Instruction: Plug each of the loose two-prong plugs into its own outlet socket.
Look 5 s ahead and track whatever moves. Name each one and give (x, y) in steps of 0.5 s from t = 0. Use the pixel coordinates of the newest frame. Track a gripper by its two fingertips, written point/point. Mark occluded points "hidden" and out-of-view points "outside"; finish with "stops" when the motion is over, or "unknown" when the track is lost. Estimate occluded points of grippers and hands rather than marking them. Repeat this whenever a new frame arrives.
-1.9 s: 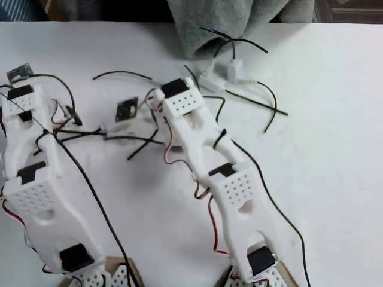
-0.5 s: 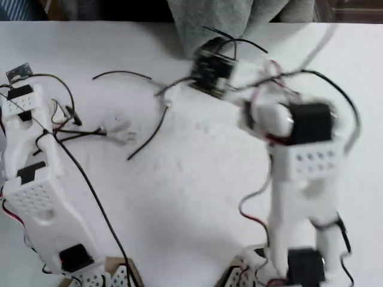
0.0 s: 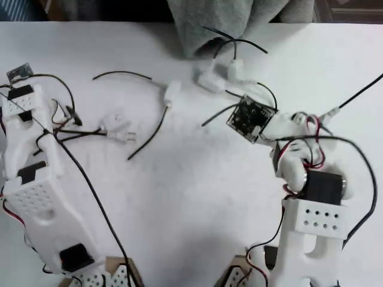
white outlet socket with black cord: (290, 123) (299, 137) (315, 155) (307, 163) (306, 162) (302, 160) (298, 158) (296, 166) (295, 179) hidden hidden
white two-prong plug with black cord: (323, 119) (325, 133) (339, 152) (328, 160) hidden hidden hidden hidden (311, 181) hidden hidden
right gripper: (299, 116)/(291, 132) (304, 130)/(298, 145) (317, 148)/(312, 164) (313, 150)/(306, 168) (324, 133)/(306, 166) (330, 133)/(310, 164) (336, 132)/(313, 161) (327, 146)/(308, 171) (308, 169)/(296, 190) (326, 171)/(299, 186) (345, 173)/(302, 182)

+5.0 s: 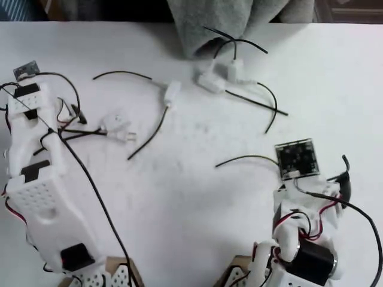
white outlet socket with black cord: hidden (295, 180) (295, 180) (295, 180) (295, 180) (295, 180) (294, 181) (294, 182) (295, 181) (296, 183) (295, 190)
right gripper: (345, 173)/(302, 182) (355, 195)/(311, 194) (326, 191)/(306, 190) (328, 193)/(311, 188) (327, 193)/(309, 187) (328, 195)/(311, 188) (328, 195)/(311, 188) (327, 197)/(310, 190) (326, 194)/(310, 186) (322, 190)/(305, 183) (311, 184)/(294, 182)

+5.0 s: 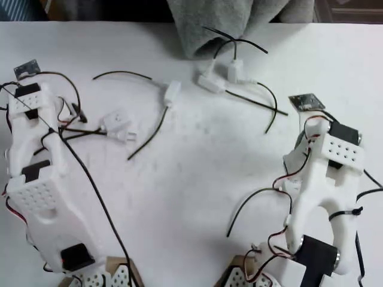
right gripper: (311, 184)/(294, 182) (323, 178)/(305, 178) (344, 173)/(341, 194) (317, 166)/(318, 194) (295, 162)/(299, 195) (296, 169)/(299, 196) (297, 175)/(299, 198) (290, 162)/(291, 182) (279, 135)/(278, 153) (267, 108)/(265, 125) (277, 85)/(272, 103)

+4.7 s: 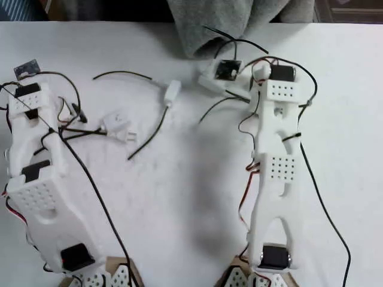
white outlet socket with black cord: (116, 121) (116, 121) (116, 121) (116, 121) hidden hidden hidden hidden hidden hidden (175, 188)
white two-prong plug with black cord: (121, 136) (121, 136) (121, 136) (121, 136) (123, 137) (124, 138) (124, 140) (124, 142) (124, 145) (124, 146) hidden
left gripper: (86, 122)/(65, 126) (86, 122)/(65, 126) (86, 123)/(65, 126) (86, 123)/(65, 126) (104, 126)/(86, 121) (122, 129)/(107, 116) (140, 137)/(128, 119) (158, 152)/(148, 134) (176, 166)/(169, 149) (189, 189)/(183, 171) (182, 193)/(177, 174)
right gripper: (262, 97)/(260, 114) (287, 78)/(280, 96) (313, 58)/(300, 78) (338, 39)/(320, 60) (352, 105)/(333, 116) (366, 171)/(345, 172) (375, 212)/(353, 208) (377, 216)/(354, 211) (379, 220)/(355, 214) (379, 223)/(355, 218) (376, 224)/(352, 219)

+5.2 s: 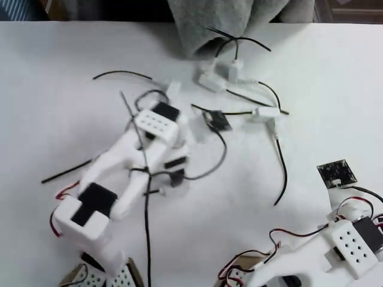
white outlet socket with black cord: (175, 188) (174, 178) (174, 178) (174, 178) (174, 178) (174, 178) (174, 178) (174, 179) (173, 178) (176, 180) (180, 188)
left gripper: (176, 186)/(172, 167) (144, 154)/(138, 139) (138, 155)/(132, 140) (132, 157)/(127, 140) (129, 157)/(126, 145) (135, 149)/(132, 139) (151, 207)/(148, 195) (147, 213)/(144, 195) (145, 206)/(142, 192) (145, 209)/(143, 194) (149, 212)/(147, 198)
right gripper: (376, 225)/(351, 219) (376, 225)/(351, 219) (374, 223)/(346, 219) (371, 220)/(342, 218) (371, 220)/(341, 218) (371, 220)/(341, 218) (365, 224)/(335, 221) stops

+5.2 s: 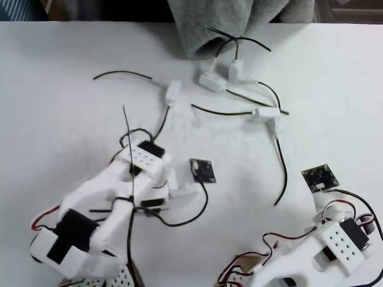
white outlet socket with black cord: (183, 191) (183, 192) hidden (192, 175) (179, 159) (184, 161) (189, 163) (189, 163) (189, 163) (191, 164) (193, 164)
white two-prong plug with black cord: (154, 207) (155, 209) (167, 191) hidden (164, 193) (164, 193) (164, 193) (164, 193) (165, 196) hidden hidden
left gripper: (151, 215)/(150, 200) (151, 215)/(150, 202) (154, 188)/(152, 178) (157, 188)/(152, 176) (153, 169)/(148, 160) (164, 179)/(159, 167) (164, 169)/(158, 160) (164, 203)/(156, 182) (166, 202)/(160, 187) (171, 206)/(167, 190) (168, 205)/(166, 191)
right gripper: (367, 222)/(336, 220) (367, 222)/(336, 220) (367, 222)/(336, 220) (369, 219)/(336, 218) (369, 218)/(336, 216) (369, 218)/(336, 216) (359, 215)/(327, 215) stops

